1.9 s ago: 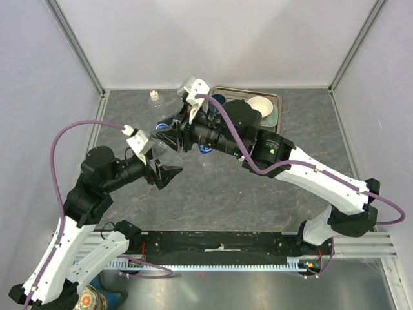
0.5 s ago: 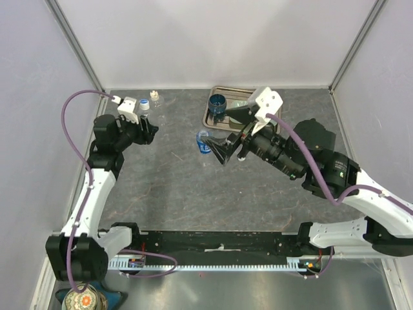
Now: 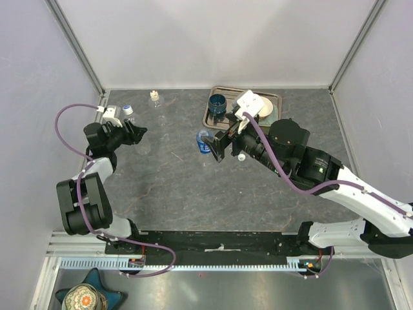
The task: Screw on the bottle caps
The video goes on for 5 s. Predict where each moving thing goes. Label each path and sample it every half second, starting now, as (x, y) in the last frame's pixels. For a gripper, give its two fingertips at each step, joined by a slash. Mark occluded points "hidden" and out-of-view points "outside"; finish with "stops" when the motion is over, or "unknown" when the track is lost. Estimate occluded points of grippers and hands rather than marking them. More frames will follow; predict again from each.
clear bottle with blue cap: (137, 130) (140, 135) (129, 139) (118, 143) (117, 148) (115, 152) stops
robot's left gripper: (137, 127)/(146, 129) (141, 130)/(150, 133) (137, 136)/(148, 140) (115, 138)/(126, 140) (114, 142)/(124, 144) (114, 144)/(129, 148) (112, 143)/(129, 147) (110, 142)/(128, 146) (105, 138)/(125, 143) (106, 119)/(127, 131) (202, 115)/(209, 140)
robot's right gripper: (204, 135)/(226, 114) (200, 134)/(221, 116) (200, 136)/(221, 118) (200, 140)/(220, 122) (200, 141)/(220, 123) (202, 141)/(222, 124) (206, 141)/(226, 124) (211, 141)/(231, 124) (216, 139)/(238, 124) (239, 129)/(262, 123) (264, 120)/(289, 117)

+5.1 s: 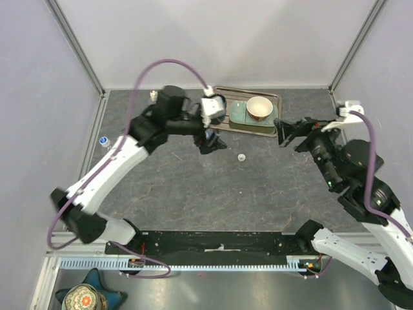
white bottle cap: (241, 157) (241, 157) (241, 157) (241, 157) (241, 155) (250, 148) (227, 112) (220, 120) stops
robot's left gripper: (221, 125)/(227, 146) (245, 137)/(250, 149) (239, 143)/(243, 153) (237, 149)/(242, 159) (240, 153)/(240, 153) (249, 146)/(249, 146) (227, 112)/(227, 112) (222, 118)/(222, 118) (221, 113)/(221, 113) (221, 115)/(221, 115) (221, 115)/(214, 113)
robot's right gripper: (278, 118)/(304, 118) (319, 117)/(341, 121) (314, 114)/(337, 117) (305, 113)/(329, 115) (304, 114)/(327, 115) (287, 115)/(313, 110) (246, 133)/(264, 104) (229, 133)/(241, 106) (212, 129)/(223, 107) (213, 122)/(221, 109) (216, 121)/(221, 112)

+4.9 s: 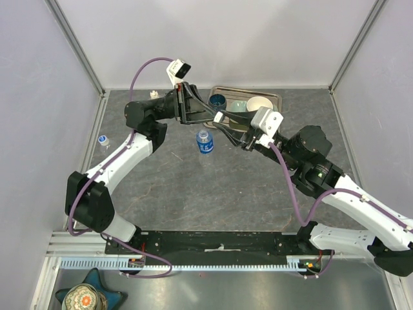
bottle with blue label: (205, 148) (205, 148) (205, 148) (205, 148) (205, 148) (205, 148) (206, 149) (201, 141) (196, 155) (190, 171) (189, 176)
white bottle cap: (219, 117) (241, 118) (239, 117) (238, 115) (238, 113) (238, 112) (239, 112) (232, 118) (223, 143) (215, 169) (211, 166)
robot's left gripper: (221, 115)/(218, 115) (200, 120)/(206, 128) (189, 142)/(198, 156) (187, 151)/(197, 164) (193, 138)/(202, 150) (202, 136)/(209, 149) (205, 141)/(208, 150) (201, 133)/(206, 144) (185, 162)/(188, 178) (190, 163)/(193, 180) (193, 168)/(195, 185)
robot's right gripper: (215, 120)/(221, 111) (236, 121)/(242, 112) (235, 120)/(241, 111) (238, 114)/(245, 105) (234, 114)/(241, 105) (234, 114)/(241, 106) (235, 114)/(242, 106) (230, 120)/(237, 112) (216, 154)/(219, 146) (216, 176)/(217, 168) (211, 169)/(213, 162)

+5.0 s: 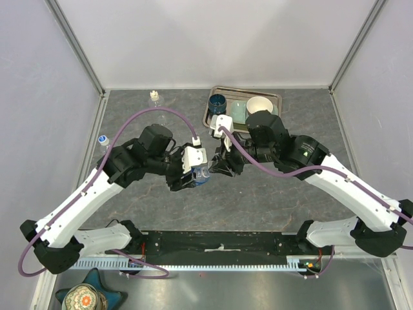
bottle with blue label: (188, 176) (187, 177) (186, 178) (180, 180) (173, 182) (172, 179) (171, 175) (181, 172) (188, 170) (186, 185) (199, 184)
white bottle cap: (210, 166) (210, 168) (210, 170) (206, 173) (202, 176) (201, 172) (199, 167) hidden (242, 201) (280, 190) hidden
robot's left gripper: (193, 168)/(195, 185) (192, 169)/(194, 186) (191, 169)/(194, 186) (187, 169)/(190, 185) (182, 172)/(185, 188) (180, 168)/(183, 185) (179, 161)/(183, 178) (186, 158)/(191, 176) (193, 155)/(199, 172) (191, 174)/(196, 189) (202, 183)/(205, 196)
robot's right gripper: (210, 169)/(213, 162) (208, 175)/(210, 167) (208, 176)/(210, 168) (206, 175)/(208, 168) (202, 179)/(205, 174) (200, 175)/(203, 170) (198, 166)/(203, 164) (199, 163)/(205, 161) (199, 157)/(210, 155) (240, 153)/(252, 152) (272, 170)/(280, 173)

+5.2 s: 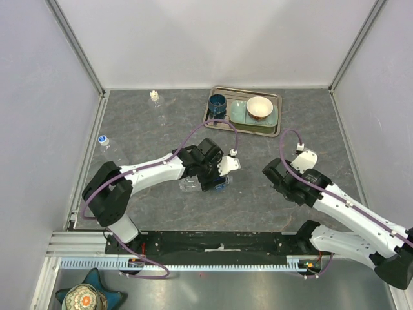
white bottle cap: hidden hidden (283, 189) (283, 189) (283, 189) (283, 189) (281, 186) (259, 160) (231, 116) (225, 115) (226, 117)
robot's left gripper: (211, 174)/(214, 188) (210, 167)/(214, 188) (246, 162)/(249, 182) (278, 171)/(281, 185) (280, 177)/(283, 190) (280, 177)/(284, 189) (282, 184)/(282, 184) (261, 143)/(261, 143) (232, 116)/(232, 116) stops
robot's right gripper: (279, 181)/(289, 186) (278, 181)/(287, 186) (312, 146)/(319, 155) (338, 143)/(345, 151) (335, 145)/(343, 152) (333, 146)/(341, 153) (332, 147)/(340, 153) (293, 136)/(316, 134) (241, 133)/(260, 113) (226, 133)/(240, 112) (223, 128)/(233, 112)

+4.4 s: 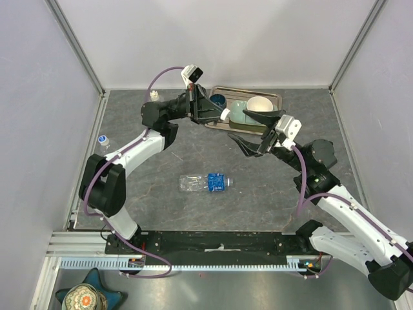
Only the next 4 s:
white bottle cap: (225, 114) (226, 117) (226, 118) (226, 118) (236, 120) (259, 125) stops
robot's left gripper: (228, 114)/(228, 114) (230, 118)/(230, 118) (230, 119)/(230, 119) (230, 118)/(230, 118) (228, 121)/(226, 117) (203, 142)/(208, 151) (193, 174)/(195, 193) (190, 171)/(192, 191) (190, 179)/(190, 198)
robot's right gripper: (229, 133)/(243, 112) (222, 129)/(233, 112) (224, 122)/(231, 113) (223, 121)/(228, 113) (225, 123)/(230, 116) (256, 125)/(262, 117) (253, 128)/(259, 121) stops

